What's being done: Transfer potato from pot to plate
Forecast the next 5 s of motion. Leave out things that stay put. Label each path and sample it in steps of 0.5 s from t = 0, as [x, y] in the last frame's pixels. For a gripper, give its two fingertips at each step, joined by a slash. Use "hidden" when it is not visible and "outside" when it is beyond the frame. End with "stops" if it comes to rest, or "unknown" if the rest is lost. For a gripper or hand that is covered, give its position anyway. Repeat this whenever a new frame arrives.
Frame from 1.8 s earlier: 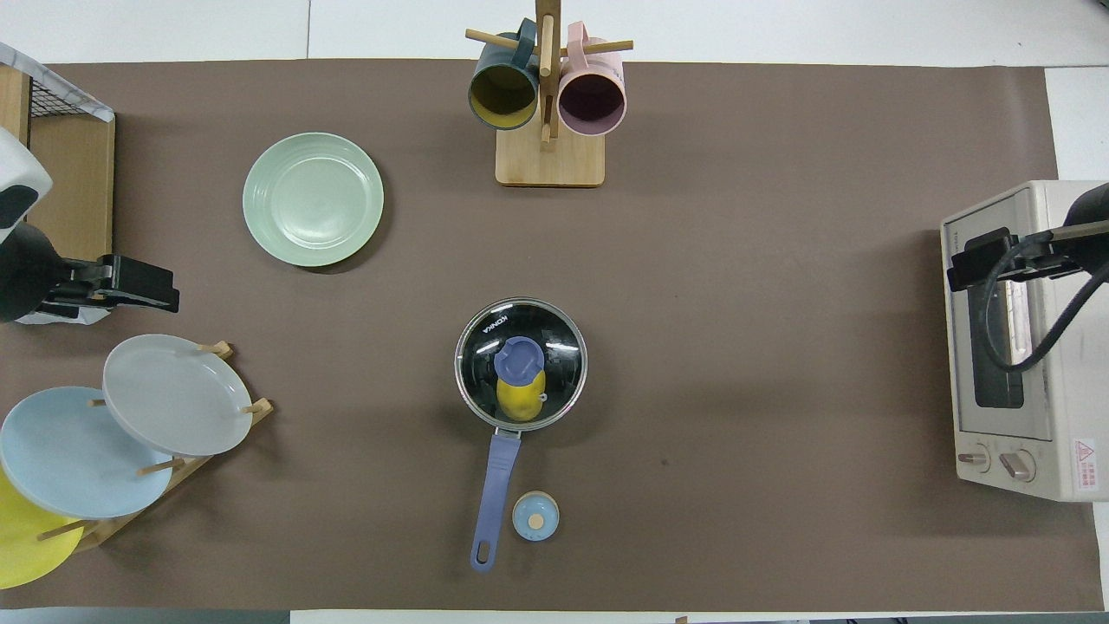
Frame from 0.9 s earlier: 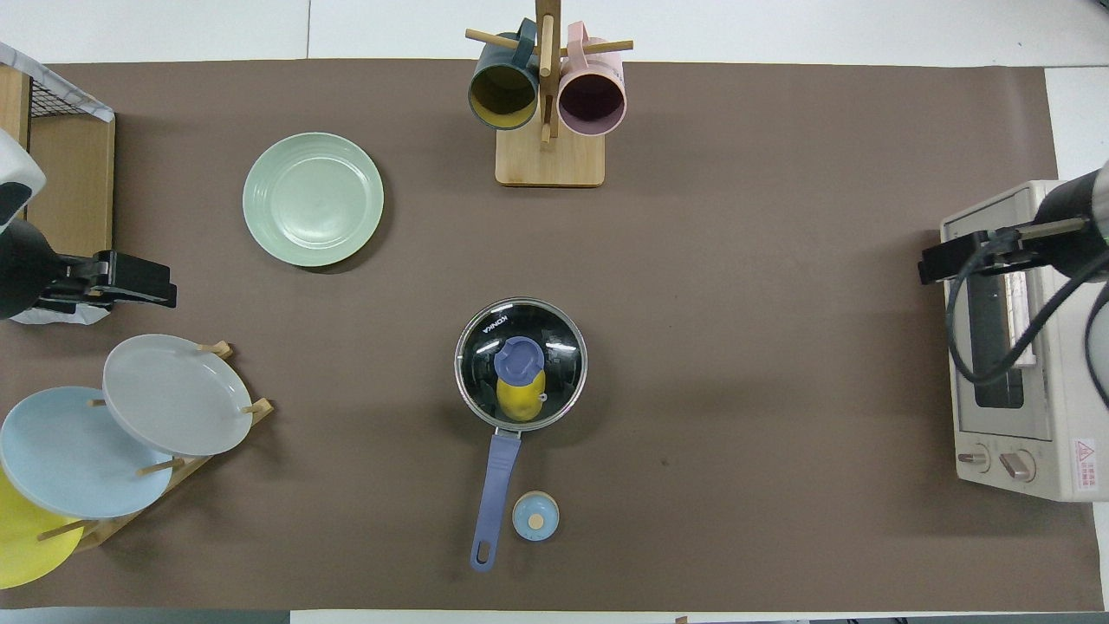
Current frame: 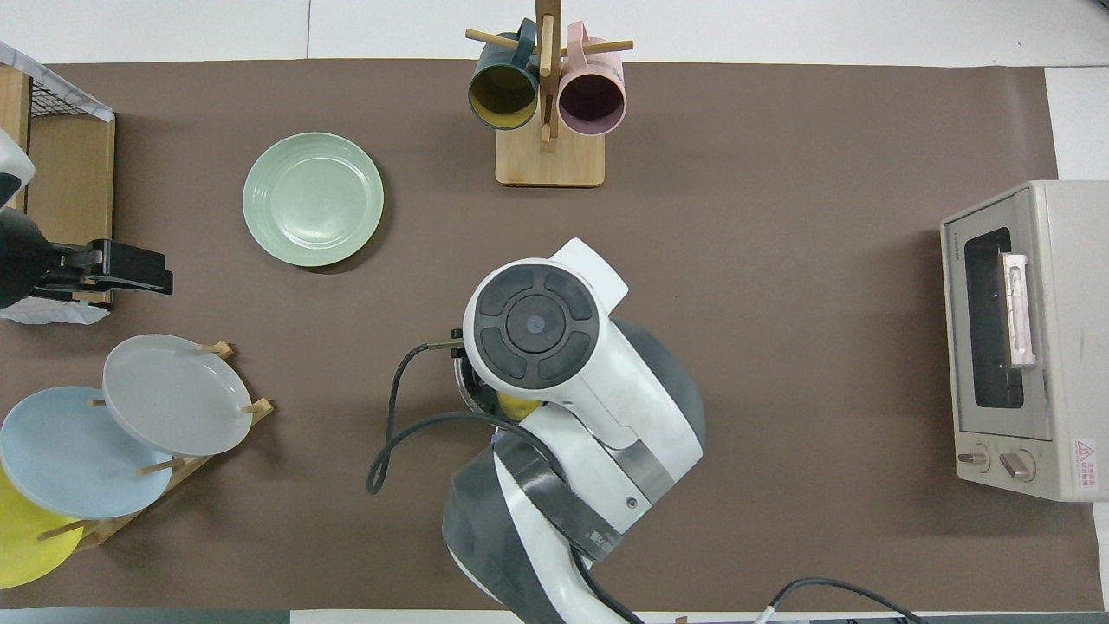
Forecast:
glass lid with blue knob: [520, 362] [520, 362] [520, 362] [520, 362] hidden hidden [760, 288] [823, 300] [831, 298] stops
robot's left gripper: [150, 277]/[52, 283] [150, 270]/[51, 277] [155, 271]/[56, 276] [156, 271]/[58, 277] [157, 271]/[58, 277] [182, 272]/[83, 273] [309, 303]/[212, 294] [447, 343]/[361, 340] [543, 347]/[471, 352] [555, 369]/[488, 379] [549, 377]/[485, 392]
robot's right gripper: [562, 344]/[484, 345] [540, 361]/[470, 367] [547, 363]/[478, 373] [542, 361]/[488, 371] [544, 358]/[496, 366] [664, 284]/[615, 297] [810, 270]/[764, 282] [858, 296]/[817, 308] [860, 289]/[820, 303] [866, 287]/[817, 304] [870, 286]/[813, 307]

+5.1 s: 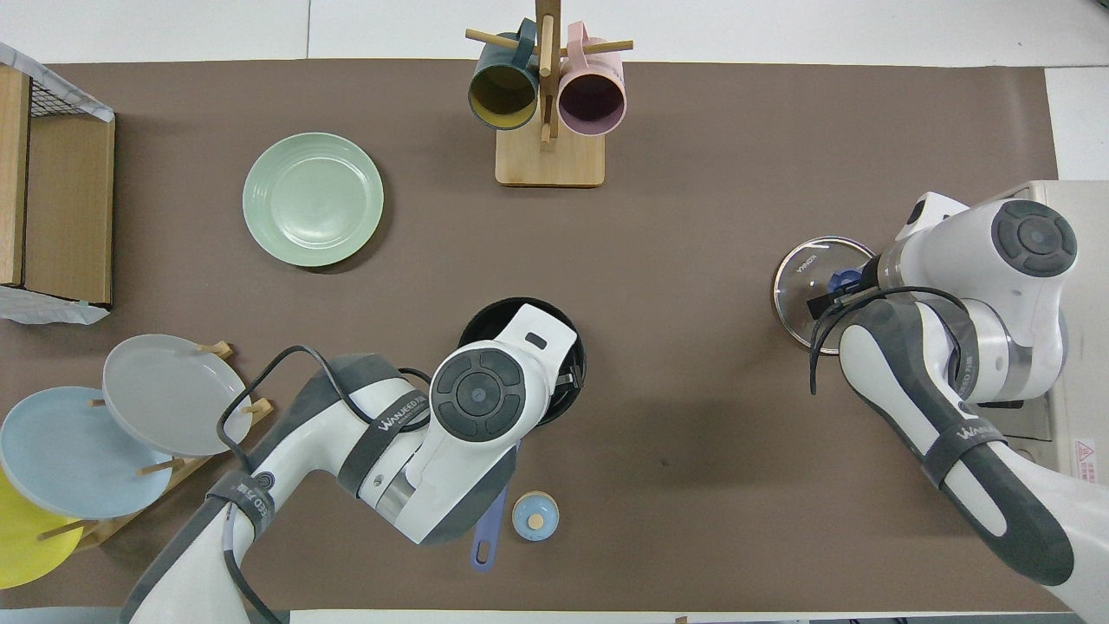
yellow potato: hidden hidden hidden hidden [489, 310] [428, 271] [341, 213] [313, 202] [322, 216] [329, 222] [329, 222]
robot's left gripper: [552, 378]/[488, 393] [553, 379]/[493, 396] [552, 380]/[495, 396] [544, 382]/[507, 392] [540, 352]/[499, 363] [428, 253]/[381, 263] [311, 192]/[270, 196] [323, 204]/[284, 205] [324, 201]/[261, 201] [259, 153]/[181, 156] [133, 213]/[30, 219]
robot's right gripper: [873, 284]/[815, 305] [921, 261]/[855, 284] [984, 260]/[903, 279] [1064, 272]/[967, 287] [1046, 275]/[948, 283] [1057, 282]/[958, 289] [1062, 277]/[962, 284] [1077, 273]/[977, 277] [1082, 273]/[982, 277] [1081, 273]/[981, 277] [1070, 274]/[972, 277]

